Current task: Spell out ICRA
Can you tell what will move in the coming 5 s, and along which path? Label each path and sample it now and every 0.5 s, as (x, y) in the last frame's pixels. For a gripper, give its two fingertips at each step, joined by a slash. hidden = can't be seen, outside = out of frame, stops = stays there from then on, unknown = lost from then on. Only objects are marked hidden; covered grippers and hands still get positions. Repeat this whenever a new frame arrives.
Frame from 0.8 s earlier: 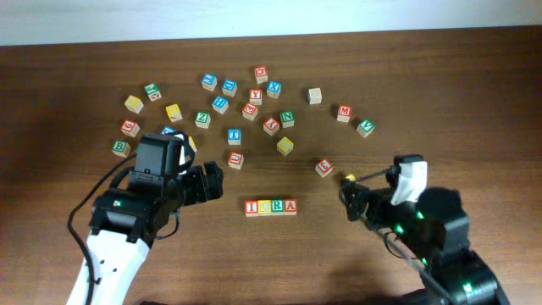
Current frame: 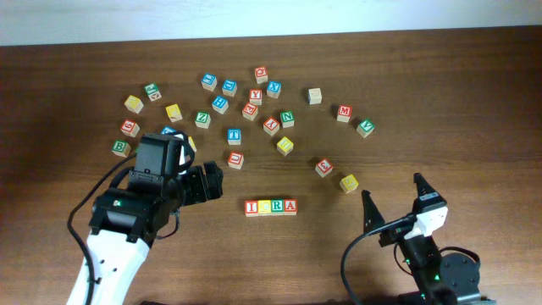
robot's left gripper: (173, 184)/(216, 175) (173, 184)/(216, 175) (173, 184)/(216, 175) (173, 184)/(216, 175) (173, 184)/(216, 175) (173, 184)/(216, 175) (171, 184)/(215, 175) (142, 173)/(187, 165) (151, 188)/(195, 190) (142, 187)/(188, 189) (144, 193)/(189, 192)
robot's right gripper: (366, 190)/(409, 178) (366, 186)/(411, 174) (380, 184)/(424, 181) stops

